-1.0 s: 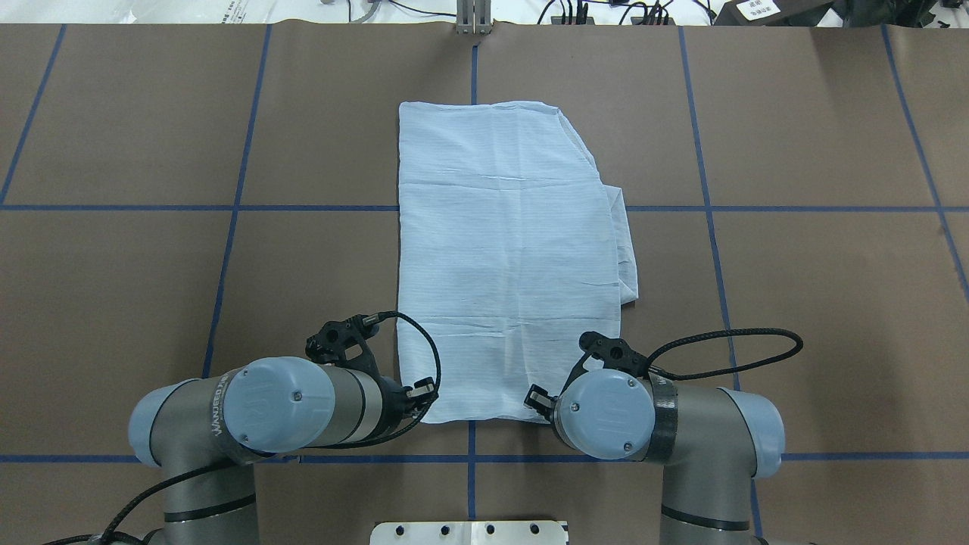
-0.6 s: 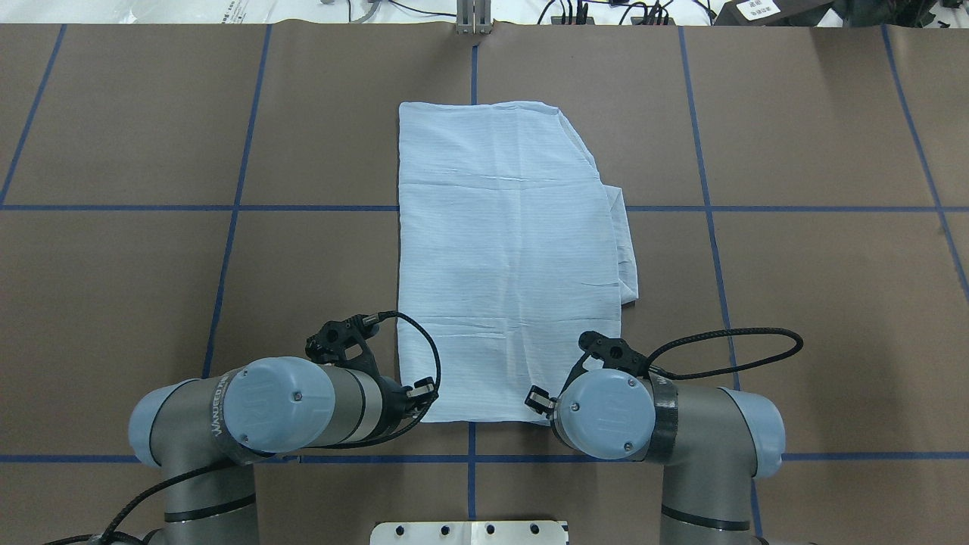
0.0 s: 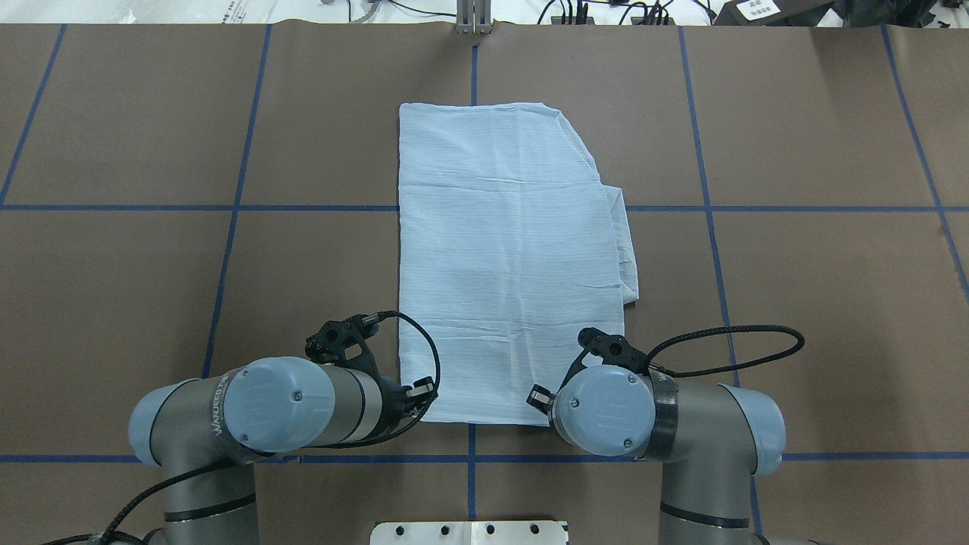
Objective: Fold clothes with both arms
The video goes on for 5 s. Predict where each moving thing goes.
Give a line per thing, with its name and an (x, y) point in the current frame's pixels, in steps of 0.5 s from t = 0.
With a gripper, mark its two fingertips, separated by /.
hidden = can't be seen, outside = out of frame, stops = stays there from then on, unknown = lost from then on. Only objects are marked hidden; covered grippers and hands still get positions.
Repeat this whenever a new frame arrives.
light blue shirt: (510, 265) (510, 267) (510, 276) (509, 329) (507, 349) (513, 310) (511, 297) (510, 286) (509, 280) stops
robot's left gripper: (416, 406)/(416, 406) (418, 404)/(418, 404) (417, 409)/(417, 409) (419, 455)/(419, 455) (407, 486)/(407, 486) (402, 353)/(402, 353) (405, 255)/(406, 255) (399, 219)/(399, 218) (403, 202)/(403, 202) (403, 200)/(403, 200) (360, 185)/(401, 159)
robot's right gripper: (565, 417)/(567, 418) (560, 405)/(561, 406) (560, 410)/(561, 411) (571, 458)/(573, 458) (575, 431)/(576, 432) (574, 315)/(575, 316) (549, 243)/(550, 244) (534, 210)/(535, 210) (537, 202)/(538, 202) (527, 195)/(536, 200) (495, 175)/(537, 198)

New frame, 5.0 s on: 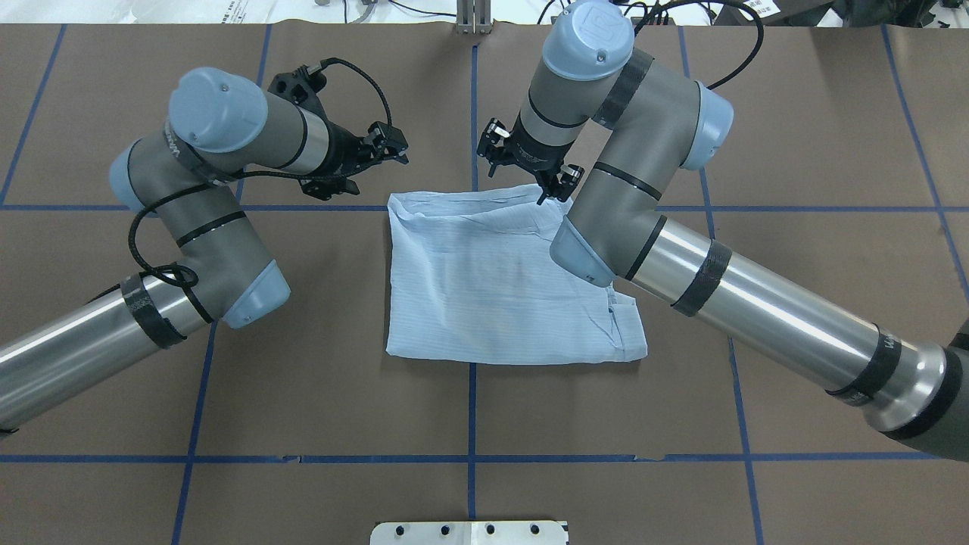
robot's left gripper: (363, 187)/(403, 162) (281, 156)/(328, 135) (91, 105)/(147, 103) outside outside outside outside outside stops
robot's right gripper: (496, 176)/(537, 199) (523, 142)/(578, 156) (708, 103)/(767, 97) (907, 118)/(966, 104) outside outside outside outside outside outside outside

